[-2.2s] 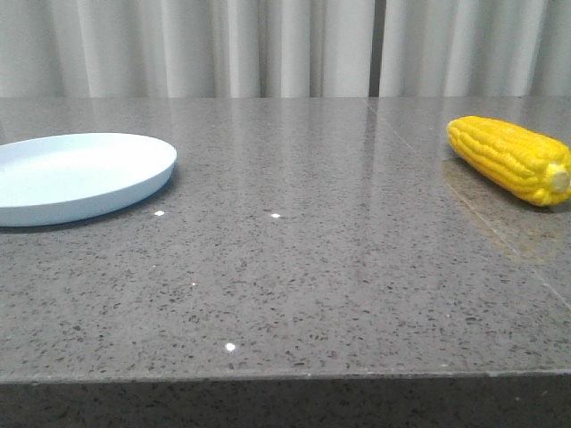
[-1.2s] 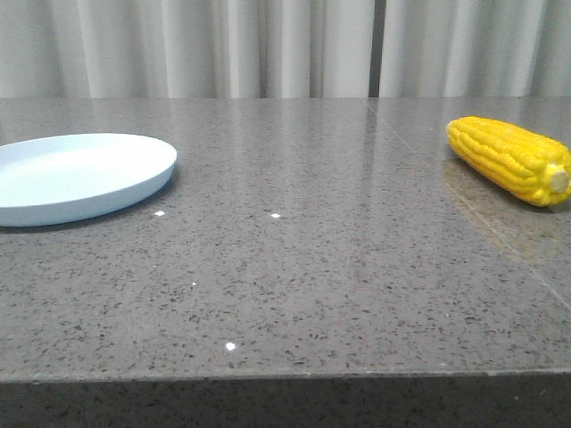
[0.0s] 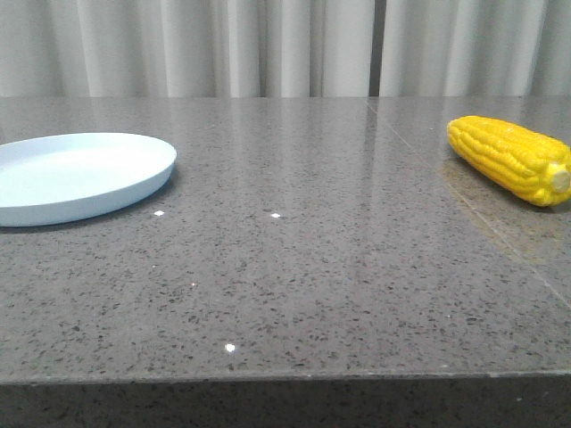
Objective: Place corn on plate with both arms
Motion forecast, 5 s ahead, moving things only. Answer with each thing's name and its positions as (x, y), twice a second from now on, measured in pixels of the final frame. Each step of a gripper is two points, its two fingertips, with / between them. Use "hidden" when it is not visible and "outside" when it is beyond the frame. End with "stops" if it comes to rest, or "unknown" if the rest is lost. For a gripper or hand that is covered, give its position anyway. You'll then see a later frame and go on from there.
light blue plate: (70, 178) (70, 178) (70, 178) (70, 178) (86, 160) (114, 130) (206, 147) (234, 174) (236, 179) stops
robot's left gripper: outside outside outside outside outside outside/(1, 126) (124, 117)/(125, 116) (131, 158)/(156, 149) outside/(11, 58) outside outside

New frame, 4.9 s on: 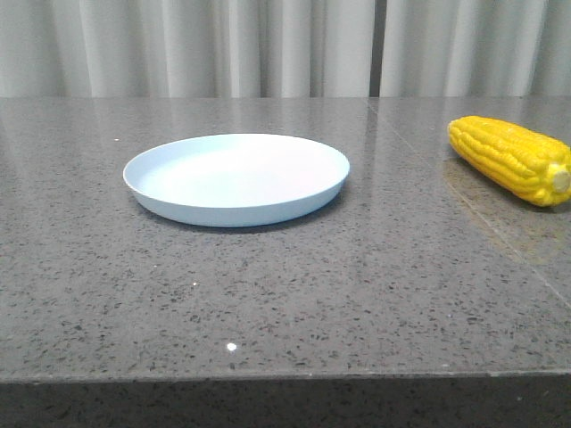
yellow corn cob: (512, 160) (512, 160) (512, 160) (512, 160) (505, 151) (453, 119) (320, 146) (275, 156) (252, 159) (258, 159) (258, 159)
robot's right gripper: outside outside outside (481, 121)/(551, 131) (486, 153)/(530, 159) (411, 91)/(455, 101) (257, 126)/(305, 133) (250, 146)/(303, 155) (275, 52)/(338, 71) (523, 9)/(523, 9) outside

